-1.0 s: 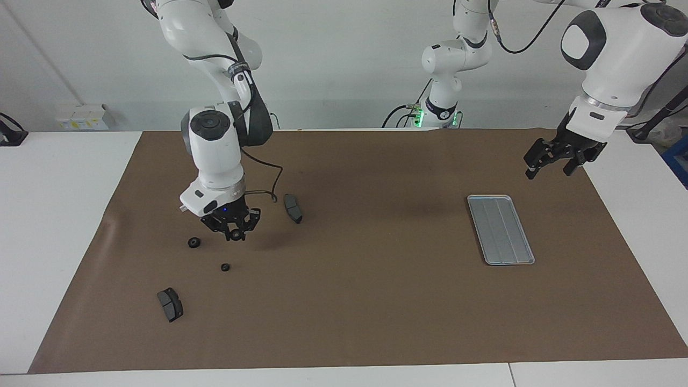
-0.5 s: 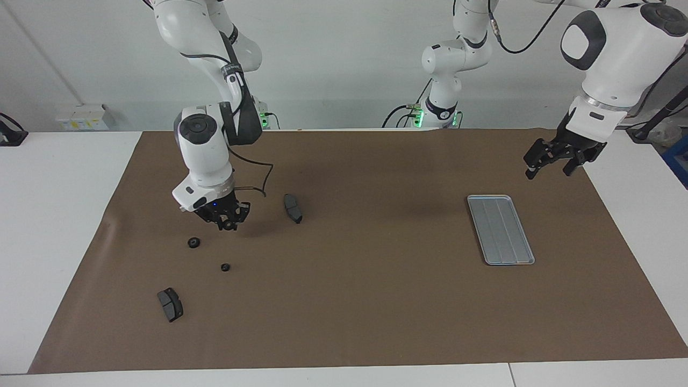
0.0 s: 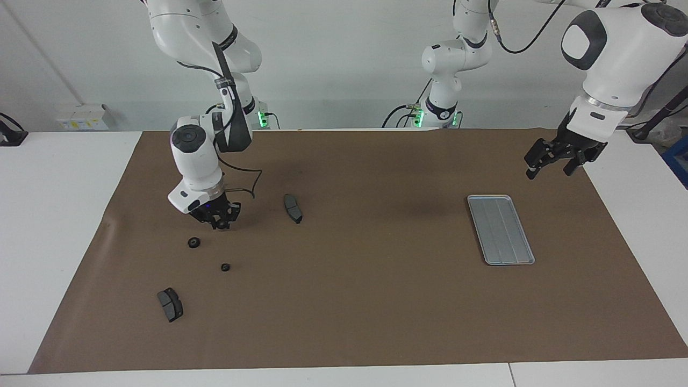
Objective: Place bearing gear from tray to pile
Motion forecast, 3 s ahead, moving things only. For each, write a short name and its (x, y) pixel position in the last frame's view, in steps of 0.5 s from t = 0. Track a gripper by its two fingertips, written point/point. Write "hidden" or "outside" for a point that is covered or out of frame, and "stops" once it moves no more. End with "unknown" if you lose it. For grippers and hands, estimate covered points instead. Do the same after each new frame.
robot's left gripper: (533, 176)/(568, 172) (538, 175)/(571, 172) (536, 174)/(567, 172) (546, 171)/(583, 169) (541, 166)/(580, 167) (534, 166)/(574, 167) (534, 167)/(573, 169)
robot's right gripper: (216, 227)/(227, 227) (213, 224)/(230, 224) (201, 216)/(234, 215) (173, 186)/(212, 188) (165, 157)/(205, 159) (153, 138)/(194, 141) (158, 136)/(199, 139)

